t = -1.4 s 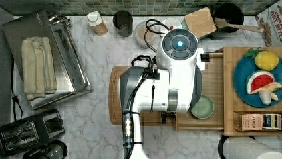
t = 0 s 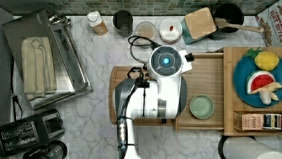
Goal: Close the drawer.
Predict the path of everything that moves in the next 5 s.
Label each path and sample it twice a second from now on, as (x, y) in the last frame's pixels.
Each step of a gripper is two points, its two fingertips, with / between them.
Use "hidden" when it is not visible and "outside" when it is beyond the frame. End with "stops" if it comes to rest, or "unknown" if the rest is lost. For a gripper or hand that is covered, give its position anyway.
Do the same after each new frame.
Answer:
wooden drawer with black handle: (199, 91) (199, 91) (199, 91) (199, 91) (199, 91) (199, 91) (199, 91) (206, 91) (218, 91) (236, 91) (244, 91)
small green bowl: (202, 107) (202, 107) (202, 107) (202, 107) (202, 107) (202, 107) (202, 107) (209, 107) (213, 107) hidden hidden
gripper: (161, 76)/(157, 75) (149, 84)/(145, 83) (142, 78)/(139, 78) (143, 74)/(139, 74) (148, 87)/(145, 87) (152, 97)/(149, 97) (157, 91)/(154, 91) (166, 91)/(163, 91) (177, 90)/(173, 90) (197, 87)/(193, 88) (208, 87)/(204, 87)

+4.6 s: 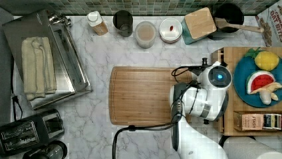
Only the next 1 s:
wooden drawer with black handle: (240, 91) (245, 91) (246, 91)
gripper: (201, 88)/(198, 88) (208, 87)/(204, 87) (208, 87)/(204, 87)

